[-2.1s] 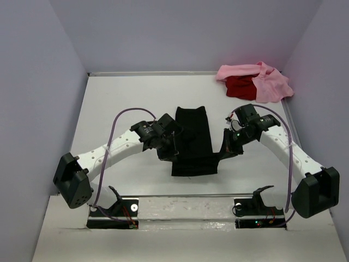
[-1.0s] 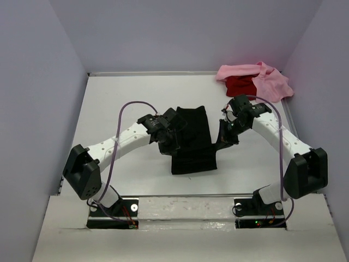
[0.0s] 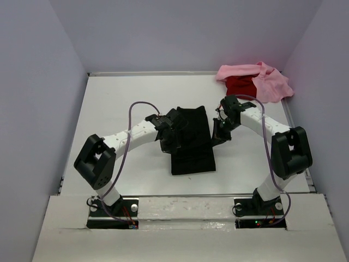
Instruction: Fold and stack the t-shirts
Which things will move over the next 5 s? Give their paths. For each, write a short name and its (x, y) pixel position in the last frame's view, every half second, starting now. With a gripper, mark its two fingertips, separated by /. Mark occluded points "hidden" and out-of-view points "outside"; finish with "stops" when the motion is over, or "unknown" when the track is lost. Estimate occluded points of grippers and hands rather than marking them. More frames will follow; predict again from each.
black t-shirt: (193, 142) (193, 140) (193, 138) (193, 136) (193, 136) (192, 137) (191, 137) stops
robot's left gripper: (175, 153)/(175, 153) (175, 152)/(175, 152) (178, 146)/(178, 146) (177, 148)/(177, 148) (177, 149)/(177, 149) (177, 150)/(177, 150) stops
robot's right gripper: (212, 146)/(212, 146) (213, 145)/(213, 145) (213, 143)/(213, 143) (212, 142)/(212, 142) (212, 141)/(212, 141) (207, 136)/(216, 139) (212, 126)/(221, 130) (210, 142)/(218, 146) (203, 140)/(210, 143) (199, 142)/(201, 143) (198, 133)/(198, 133)

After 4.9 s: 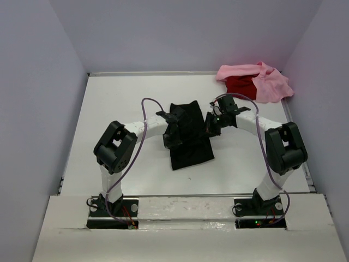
robot's left gripper: (174, 150)/(174, 150) (173, 145)/(173, 145) (172, 145)/(172, 145) (172, 144)/(172, 144) (171, 145)/(172, 145) (169, 145)/(174, 144) (170, 144)/(175, 143) (164, 145)/(181, 142) (170, 151)/(187, 149) (168, 149)/(186, 146) (161, 148)/(179, 144)
robot's right gripper: (198, 137)/(198, 137) (201, 138)/(201, 138) (200, 136)/(200, 136) (194, 131)/(203, 133) (199, 122)/(208, 124) (202, 137)/(207, 139) (203, 150)/(203, 150) (201, 150)/(201, 150) (201, 149)/(201, 149) (201, 145)/(201, 145) (201, 145)/(201, 145)

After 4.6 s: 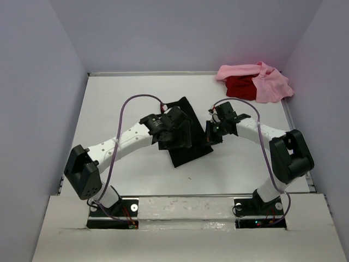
robot's left gripper: (171, 148)/(189, 146) (162, 149)/(178, 144) (165, 147)/(181, 143) (168, 148)/(179, 145) (168, 149)/(180, 146) (166, 148)/(178, 144) (169, 147)/(175, 145) (169, 148)/(176, 145) (171, 142)/(171, 142) (173, 129)/(173, 129) (167, 138)/(181, 131)
robot's right gripper: (201, 145)/(201, 145) (201, 145)/(201, 145) (201, 150)/(201, 150) stops

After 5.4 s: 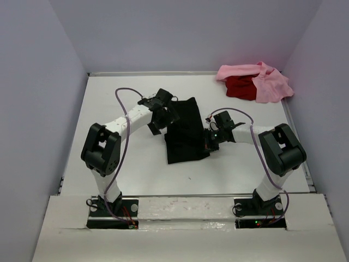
robot's left gripper: (162, 132)/(176, 123) (166, 149)/(180, 139) (185, 147)/(185, 147) (193, 146)/(193, 146) (192, 147)/(192, 147) (189, 141)/(189, 141) (191, 134)/(191, 134) (189, 121)/(189, 121) (177, 108)/(177, 108) (176, 143)/(176, 143) (181, 144)/(181, 144)

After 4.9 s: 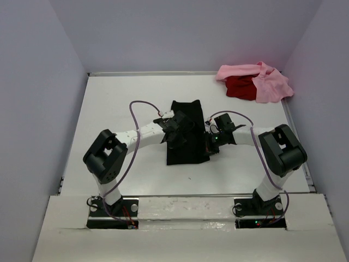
black t-shirt: (187, 134) (190, 133) (192, 132) (192, 132) (193, 132) (197, 130) (197, 132) (196, 135) stops
robot's left gripper: (180, 145)/(180, 145) (185, 130)/(185, 130) (175, 120)/(175, 120) (172, 119)/(172, 119) (179, 152)/(179, 152) (189, 150)/(189, 150) (185, 151)/(185, 151) (184, 157)/(184, 157) (180, 160)/(180, 160) (174, 165)/(174, 165) (174, 159)/(174, 159)
robot's right gripper: (198, 156)/(198, 156) (198, 156)/(198, 156) (198, 156)/(198, 156) (198, 156)/(198, 156) (198, 156)/(198, 156) (200, 155)/(200, 155) (198, 126)/(198, 126) (192, 136)/(192, 136) (193, 135)/(193, 135) (195, 135)/(195, 135) (195, 130)/(195, 130)

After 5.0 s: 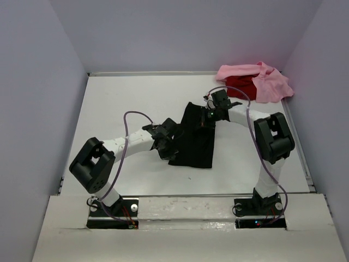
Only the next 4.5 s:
robot's left gripper: (174, 159)/(174, 159) (167, 134)/(169, 133) (158, 155)/(169, 151) (162, 154)/(172, 151) (165, 156)/(175, 153) (165, 163)/(175, 160) (167, 162)/(176, 159) (171, 159)/(175, 158) stops
robot's right gripper: (195, 129)/(195, 129) (194, 114)/(204, 116) (211, 145)/(223, 152) (210, 163)/(219, 173) (208, 157)/(216, 166) (204, 154)/(211, 162) (203, 154)/(211, 162) (206, 160)/(208, 162) (206, 160)/(211, 165) (208, 163)/(214, 168)

